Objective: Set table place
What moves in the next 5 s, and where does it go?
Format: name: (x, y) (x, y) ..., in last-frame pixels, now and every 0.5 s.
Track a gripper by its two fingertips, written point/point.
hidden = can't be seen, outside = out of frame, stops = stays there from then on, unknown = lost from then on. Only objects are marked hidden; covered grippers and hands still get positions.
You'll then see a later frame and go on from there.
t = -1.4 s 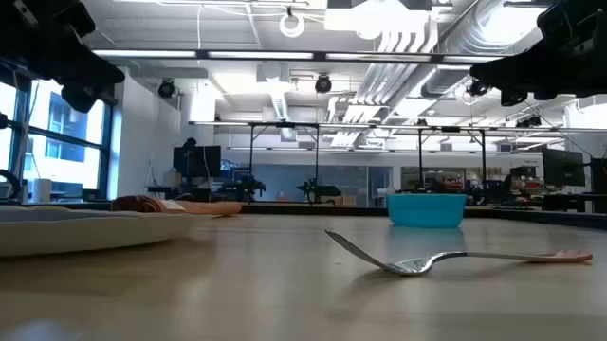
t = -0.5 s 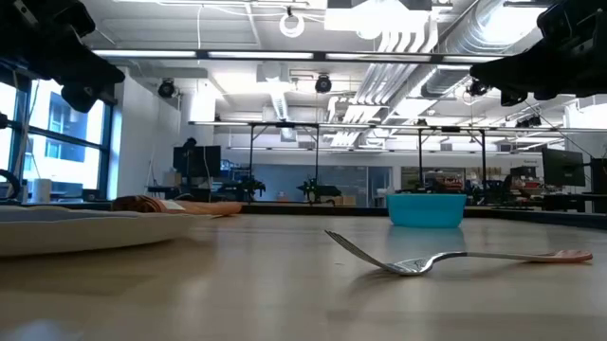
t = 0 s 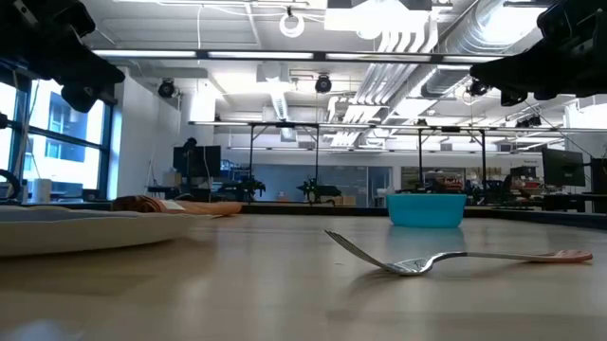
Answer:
white plate: (83, 231) (83, 231) (83, 231) (83, 231) (83, 231) (83, 231) (83, 231) (138, 230) (193, 228) (261, 222) (261, 222)
robot's left gripper: (123, 79)/(123, 79) (132, 66)/(132, 66) (143, 67)/(143, 67) (162, 41)/(162, 41) (170, 59)/(170, 59) (185, 76)/(185, 76) (93, 167)/(93, 167) (40, 238)/(40, 238) (208, 235)/(208, 235) (283, 201)/(283, 201) (243, 206)/(243, 206)
robot's right gripper: (471, 72)/(471, 72) (471, 72)/(471, 72) (468, 79)/(468, 79) (460, 90)/(460, 90) (469, 40)/(469, 40) outside outside outside outside stops

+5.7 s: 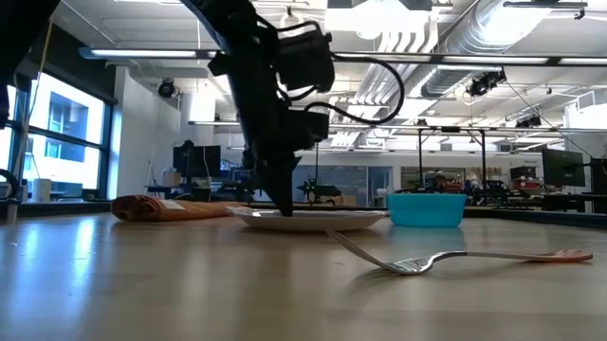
turquoise bowl: (426, 210) (426, 210) (426, 210) (426, 210) (426, 210) (354, 108) (314, 147) (308, 191) (308, 205) stops
robot's left gripper: (288, 215)/(288, 215) (301, 114)/(301, 114) (236, 82)/(239, 80) (224, 77)/(228, 75) (233, 74)/(237, 72) (232, 74)/(236, 72) (232, 74)/(236, 72) (232, 74)/(235, 72) (232, 74)/(235, 72) (233, 74)/(236, 72) (246, 69)/(249, 66)
robot's right gripper: outside (440, 43)/(441, 43) (439, 134)/(446, 134) (436, 191)/(446, 193) (441, 209)/(447, 211) (368, 118)/(368, 118) (332, 154)/(332, 154) (328, 199)/(328, 199) (322, 194)/(328, 197) (351, 137)/(355, 138) (521, 130)/(531, 133)

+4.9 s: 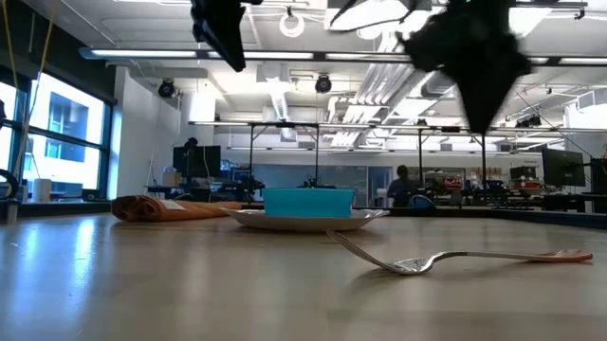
spoon with lilac handle: hidden hidden hidden hidden hidden (502, 70) (450, 27) (420, 29) (397, 42) (374, 55) (326, 93)
robot's left gripper: (241, 71)/(243, 68) (251, 67)/(253, 64) (256, 64)/(259, 61) (256, 64)/(259, 61) (259, 63)/(262, 59) (345, 7)/outside outside (377, 12)/outside (380, 20)/outside (376, 25)/(377, 24) (305, 56)/(306, 56)
robot's right gripper: (478, 135)/(486, 136) outside outside outside outside (458, 56)/(458, 56) (420, 13)/(420, 13) (406, 17)/(406, 17) (385, 11)/(385, 11) (389, 13)/(390, 14) (424, 15)/(424, 15)

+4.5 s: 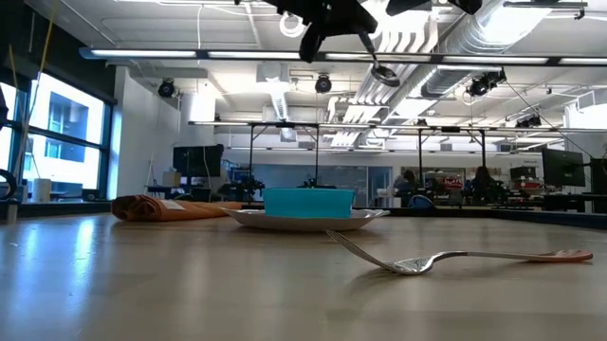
spoon with lilac handle: (374, 55) (326, 93) (279, 131) (272, 153) (269, 169) (281, 177) (283, 182) (283, 181) (273, 189) stops
robot's left gripper: (376, 25)/(377, 24) (305, 56)/(306, 56) (272, 110)/(272, 109) (269, 129)/(269, 128) (263, 142)/(264, 141) (272, 157)/(274, 156) (276, 155)/(280, 152) (272, 158)/(282, 152) (256, 157)/(281, 142) (235, 101)/(254, 86) (197, 83)/(212, 70)
robot's right gripper: (389, 13)/(390, 14) (424, 15)/(424, 15) (427, 22)/(427, 22) (425, 29)/(425, 29) (426, 29)/(426, 29) (430, 33)/(430, 33) (430, 33)/(430, 33) (431, 33)/(431, 33) (431, 33)/(431, 33) (432, 35)/(432, 35) (396, 99)/(396, 99)

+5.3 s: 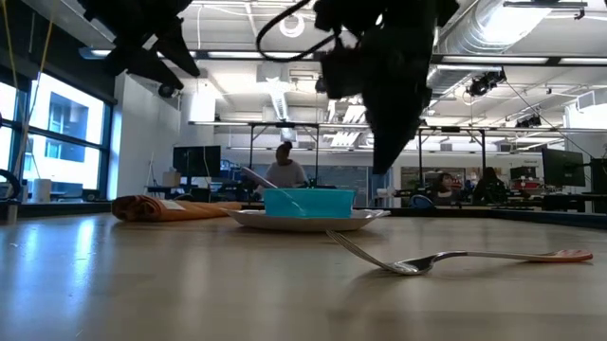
white plate: (306, 219) (306, 219) (305, 219) (298, 218) (293, 218) (290, 217) stops
turquoise bowl: (308, 205) (308, 205) (307, 205) (298, 205) (295, 205) stops
spoon with lilac handle: (275, 190) (275, 190) (274, 190) (265, 189) (261, 189) stops
robot's left gripper: (184, 87)/(198, 76) (179, 91)/(193, 81) (178, 89)/(193, 80) (178, 90)/(192, 80) (177, 90)/(191, 81) (177, 90)/(191, 81) (177, 91)/(190, 82) (178, 92)/(190, 83) (178, 92)/(189, 83) stops
robot's right gripper: (380, 172)/(380, 172) (340, 188)/(340, 188) (341, 196)/(341, 196) (331, 202)/(331, 202) (325, 199)/(325, 199) (388, 175)/(388, 175) (467, 158)/(467, 158) (466, 139)/(466, 142) (484, 141)/(463, 155) (480, 247)/(452, 246) (462, 279)/(455, 277)

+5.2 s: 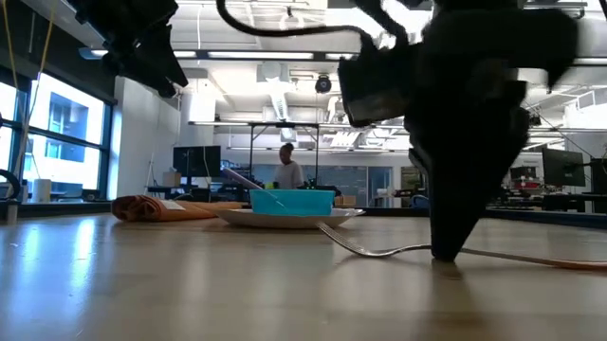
fork with pink handle: (460, 250) (448, 154) (402, 178) (403, 222) (398, 221) (394, 221) stops
robot's right gripper: (444, 267)/(443, 267) (434, 155)/(434, 155) (391, 176)/(391, 176) (397, 223)/(397, 223) (391, 221)/(391, 221) (386, 220)/(386, 220) (380, 219)/(391, 221) (321, 162)/(332, 167) (327, 164)/(335, 169) (319, 179)/(326, 183) (308, 203)/(314, 205)

